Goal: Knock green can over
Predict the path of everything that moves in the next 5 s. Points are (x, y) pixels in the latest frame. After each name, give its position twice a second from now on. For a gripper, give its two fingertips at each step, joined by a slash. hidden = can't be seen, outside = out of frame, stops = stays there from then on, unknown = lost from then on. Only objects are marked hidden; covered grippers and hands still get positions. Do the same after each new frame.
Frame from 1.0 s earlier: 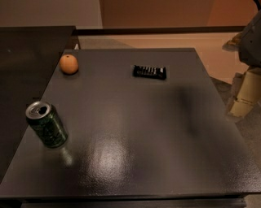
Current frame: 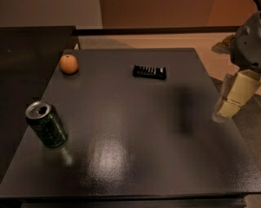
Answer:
green soda can: (47, 125) (47, 125) (47, 125) (47, 125) (47, 125) (47, 125) (47, 125) (47, 124) (46, 124) (52, 116) (67, 105)
robot gripper: (217, 119)/(213, 49) (185, 116)/(182, 46) (149, 116)/(147, 46) (118, 121)/(115, 54) (93, 130)/(88, 63) (78, 139)/(65, 73) (69, 144)/(51, 80) (61, 142)/(43, 90) (53, 133)/(42, 106) (58, 124)/(50, 99) (72, 112)/(68, 89)

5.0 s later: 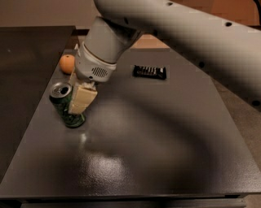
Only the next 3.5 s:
green soda can: (67, 105) (88, 98) (105, 91) (112, 83) (113, 85) (111, 89) (110, 101) (111, 110)
robot gripper: (72, 112)/(68, 89) (93, 105)/(88, 83) (112, 99)/(106, 77) (119, 93)/(112, 71) (120, 94)/(113, 73) (118, 99)/(111, 78) (124, 107)/(108, 73) (130, 115)/(107, 67)

